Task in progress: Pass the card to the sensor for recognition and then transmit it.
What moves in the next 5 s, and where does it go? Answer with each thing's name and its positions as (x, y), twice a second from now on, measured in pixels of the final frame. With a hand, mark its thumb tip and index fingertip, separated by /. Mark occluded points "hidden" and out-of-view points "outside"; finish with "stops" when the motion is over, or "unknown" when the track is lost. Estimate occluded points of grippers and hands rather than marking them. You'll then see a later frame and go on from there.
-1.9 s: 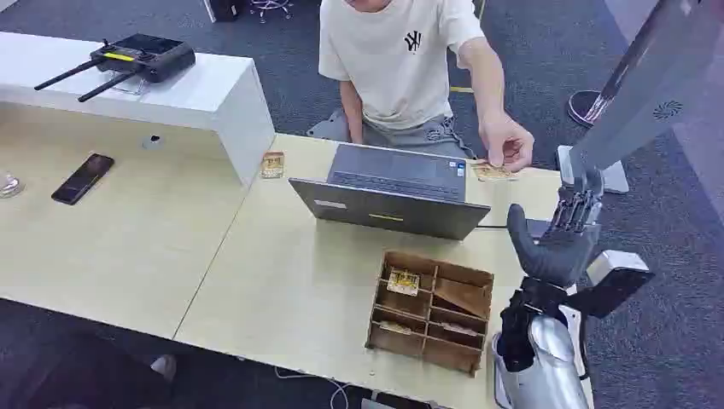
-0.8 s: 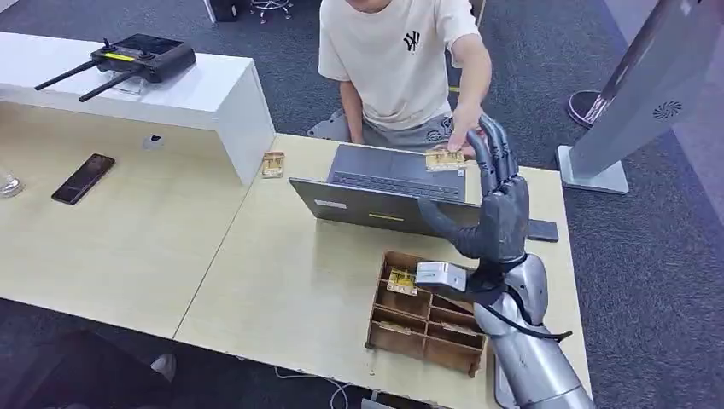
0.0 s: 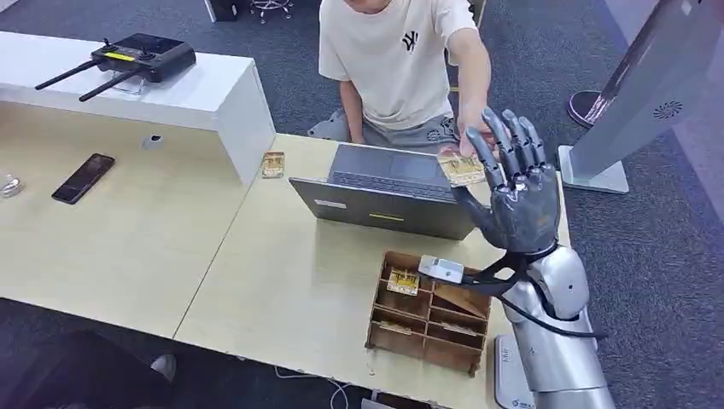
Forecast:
yellow printed card: (462, 168) (463, 159) (471, 169) (479, 179) (486, 188) (495, 197) (508, 206) (525, 212) (539, 218) (549, 224) (546, 224)
robot hand: (456, 189)/(469, 130) (471, 176)/(465, 165) (473, 179)/(468, 169) (486, 186)/(481, 175) (498, 192)/(495, 182) (511, 199)/(509, 189) (527, 208)/(526, 199) (543, 214)/(544, 203) (558, 220)/(559, 210) (568, 226)/(571, 217) (565, 226)/(570, 217)
human hand on the right: (465, 154)/(478, 155) (473, 144)/(486, 145) (481, 159)/(496, 163) (485, 176)/(499, 181) (488, 193)/(501, 200) (491, 207)/(503, 214) stops

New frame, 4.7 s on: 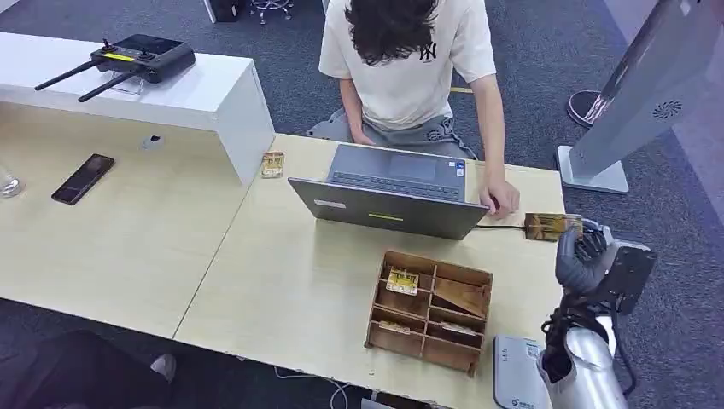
yellow printed card: (553, 227) (542, 222) (525, 217) (486, 215) (469, 216) (486, 214) (503, 212) (519, 214) (519, 222) (504, 231) (490, 227)
robot hand: (572, 228)/(576, 219) (560, 224)/(566, 215) (543, 219)/(551, 211) (506, 210)/(512, 201) (490, 209)/(497, 199) (506, 209)/(513, 199) (522, 209)/(530, 200) (537, 210)/(544, 202) (538, 217)/(544, 208) (522, 225)/(528, 216) (508, 222)/(515, 213)

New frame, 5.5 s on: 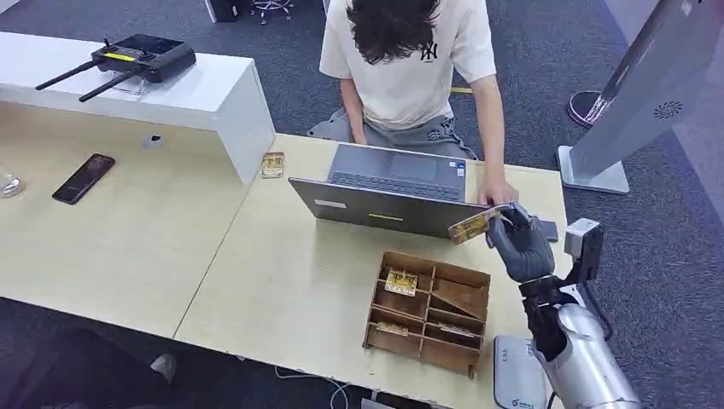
yellow printed card: (476, 224) (488, 206) (519, 167) (552, 137) (585, 124) (620, 122) (552, 163) (498, 197) hidden hidden (500, 199)
robot hand: (494, 219)/(501, 209) (507, 202)/(512, 192) (540, 164)/(546, 154) (574, 134)/(582, 124) (608, 122)/(618, 113) (643, 123)/(655, 114) (587, 136)/(609, 110) (531, 147)/(557, 113) (489, 149)/(498, 134) (472, 160)/(479, 138) (416, 217)/(425, 161)
human hand on the right: (486, 210)/(498, 214) (487, 210)/(497, 215) (488, 211)/(496, 217) (528, 129)/(534, 159) (562, 105)/(572, 138) (593, 119)/(610, 142) (539, 166)/(551, 179) (495, 203)/(503, 209) stops

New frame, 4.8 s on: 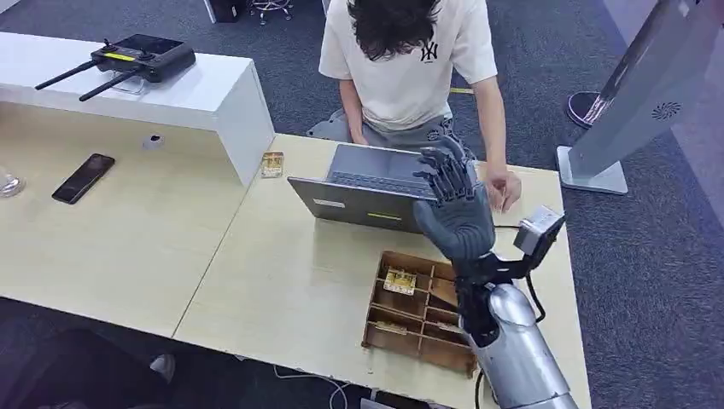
robot hand: (419, 204)/(423, 159) (413, 235)/(429, 164) (412, 255)/(426, 185) (412, 275)/(423, 207) (419, 285)/(430, 218) (421, 292)/(435, 224) (426, 296)/(443, 225) (437, 305)/(463, 233) (439, 310)/(462, 244) (440, 314)/(456, 256) (440, 316)/(451, 270)

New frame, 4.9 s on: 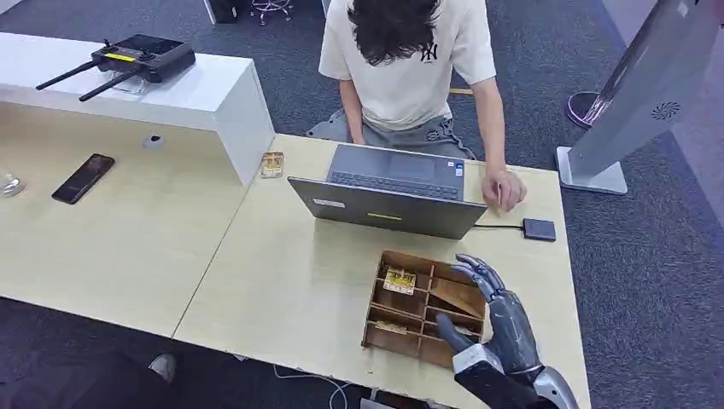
robot hand: (440, 316)/(451, 266) (441, 317)/(447, 288) (442, 317)/(443, 310) (437, 328)/(435, 314) (437, 333)/(433, 316) (441, 329)/(441, 321) (439, 340)/(436, 314) (443, 339)/(439, 314) stops

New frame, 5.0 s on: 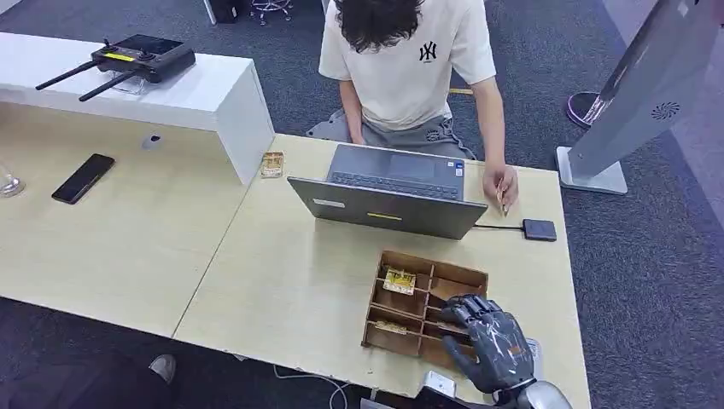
robot hand: (447, 338)/(441, 314) (447, 338)/(442, 314) (447, 338)/(442, 313) (448, 342)/(443, 304) (452, 345)/(445, 302) (456, 337)/(450, 315) (457, 330)/(452, 308) (455, 327)/(452, 283) (456, 318)/(454, 273) (460, 304)/(459, 271) (466, 302)/(465, 288)

